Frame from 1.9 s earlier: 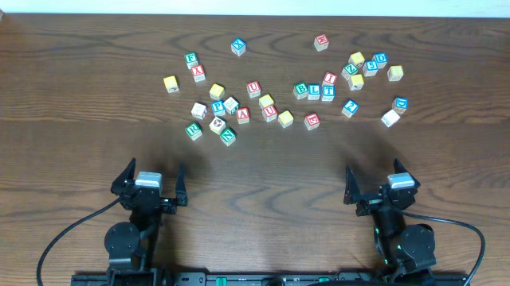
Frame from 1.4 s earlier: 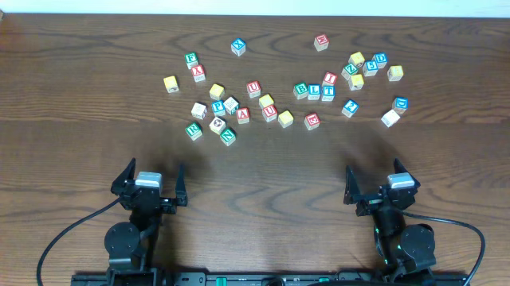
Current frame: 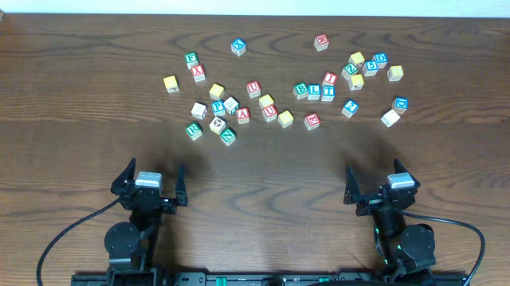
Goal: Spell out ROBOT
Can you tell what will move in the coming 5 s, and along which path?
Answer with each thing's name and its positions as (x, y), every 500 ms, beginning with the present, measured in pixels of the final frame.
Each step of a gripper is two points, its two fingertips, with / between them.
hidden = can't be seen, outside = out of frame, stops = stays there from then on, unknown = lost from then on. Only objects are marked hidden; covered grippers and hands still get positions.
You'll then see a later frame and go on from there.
robot's left gripper: (137, 160)/(180, 165) (137, 160)/(180, 165) (137, 160)/(180, 165) (137, 160)/(180, 165) (137, 160)/(180, 165) (137, 160)/(180, 165) (137, 160)/(180, 165) (137, 160)/(180, 164) (138, 160)/(180, 164) (137, 135)/(180, 141) (148, 123)/(189, 129)

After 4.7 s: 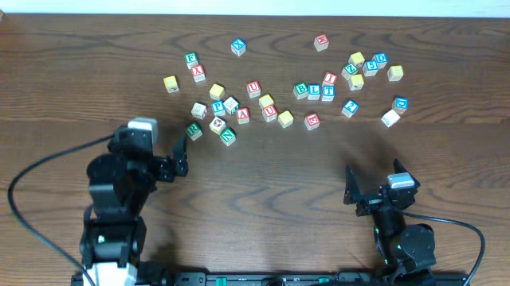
robot's left gripper: (143, 129)/(185, 134) (145, 116)/(187, 122) (147, 120)/(188, 125) (149, 109)/(189, 107) (154, 120)/(192, 114) (150, 120)/(187, 109) (155, 128)/(186, 110) (159, 134)/(189, 118) (159, 136)/(189, 119) (167, 131)/(197, 116) (169, 138)/(198, 123)

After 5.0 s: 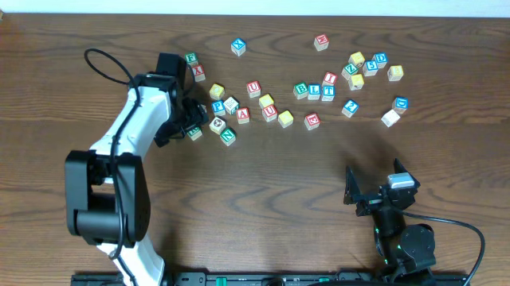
green R letter block: (194, 131) (194, 131) (194, 131) (194, 131) (192, 133) (190, 134) (188, 136) (183, 126) (202, 139) hidden hidden
robot's left gripper: (169, 138)/(198, 123) (170, 139)/(199, 124) (170, 139)/(199, 124) (171, 140)/(199, 125) (174, 142)/(199, 130) (181, 137)/(192, 132) (183, 137)/(190, 133) (178, 123)/(187, 120) (197, 138)/(207, 136) (210, 153)/(220, 153) (209, 163)/(219, 163)

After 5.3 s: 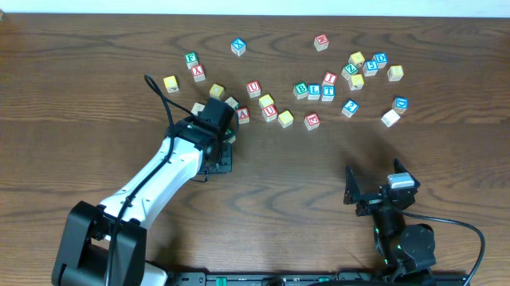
robot's left gripper: (209, 164)/(219, 164) (216, 166)/(226, 167) (219, 167)/(228, 168) (219, 167)/(228, 167) (220, 167)/(229, 168) (220, 169)/(228, 170) (216, 169)/(232, 170) (213, 168)/(236, 170) (216, 146)/(242, 148) (221, 126)/(249, 122) (247, 124)/(273, 120)

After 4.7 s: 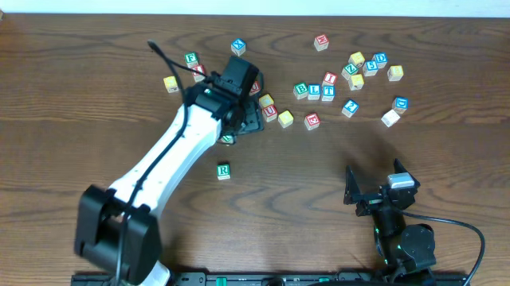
robot's left gripper: (227, 126)/(255, 121) (258, 121)/(285, 117) (274, 126)/(300, 121) (277, 128)/(301, 122) (277, 121)/(300, 114) (275, 125)/(297, 117) (276, 124)/(297, 116) (279, 122)/(293, 117) stops

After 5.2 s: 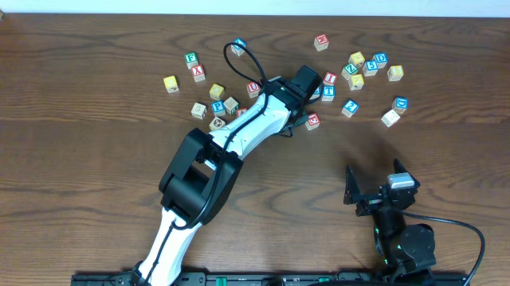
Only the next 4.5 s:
robot's left gripper: (277, 122)/(291, 117) (276, 124)/(290, 119) (278, 122)/(287, 119) (278, 118)/(287, 116) (260, 128)/(271, 128) (251, 158)/(260, 158) (247, 165)/(256, 165) (241, 171)/(250, 170) (238, 171)/(247, 170) (236, 172)/(245, 171)

